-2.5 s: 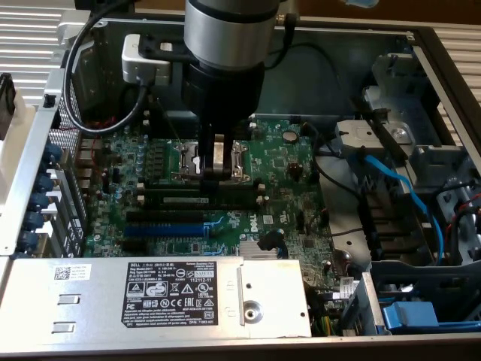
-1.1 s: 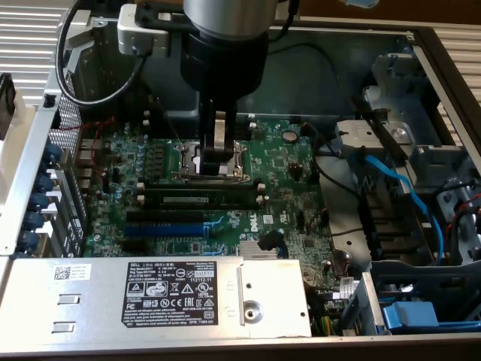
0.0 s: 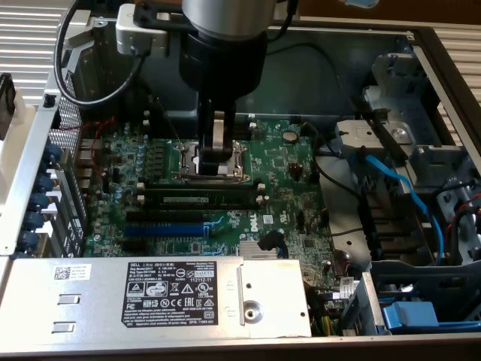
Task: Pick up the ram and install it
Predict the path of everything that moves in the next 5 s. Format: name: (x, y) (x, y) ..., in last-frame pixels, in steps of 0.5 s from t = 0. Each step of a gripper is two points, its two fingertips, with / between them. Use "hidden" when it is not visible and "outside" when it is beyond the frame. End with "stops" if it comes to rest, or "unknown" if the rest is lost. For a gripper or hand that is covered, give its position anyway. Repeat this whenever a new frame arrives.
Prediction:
gripper: (207, 178)/(207, 178) (205, 178)/(205, 178) (203, 180)/(203, 180) (198, 181)/(198, 181) (195, 181)/(195, 181) (195, 181)/(195, 181) (195, 182)/(195, 182) (194, 183)/(194, 183) (192, 186)/(192, 186) (189, 188)/(189, 188) (187, 191)/(187, 191)

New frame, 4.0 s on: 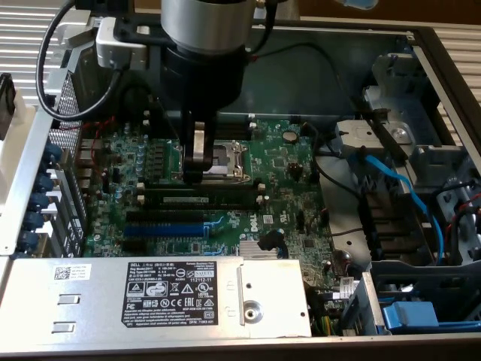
gripper: (192, 186)/(192, 186) (189, 188)/(189, 188) (187, 191)/(187, 191) (185, 194)/(185, 194) (184, 196)/(184, 196) (184, 197)/(184, 197) (188, 192)/(188, 192) (200, 187)/(200, 187) (207, 185)/(207, 185) stops

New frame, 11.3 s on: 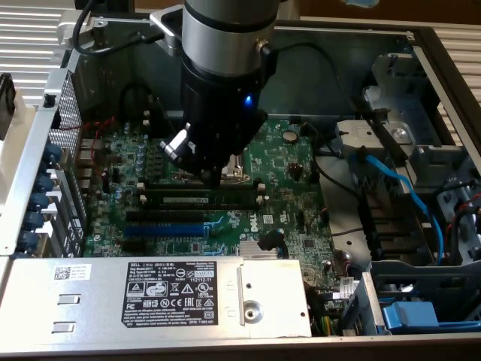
gripper: (209, 190)/(209, 190) (208, 190)/(208, 190) (206, 187)/(206, 187) (205, 183)/(205, 184) (205, 181)/(205, 181) (205, 182)/(205, 182) (205, 183)/(205, 183) (205, 184)/(205, 184) stops

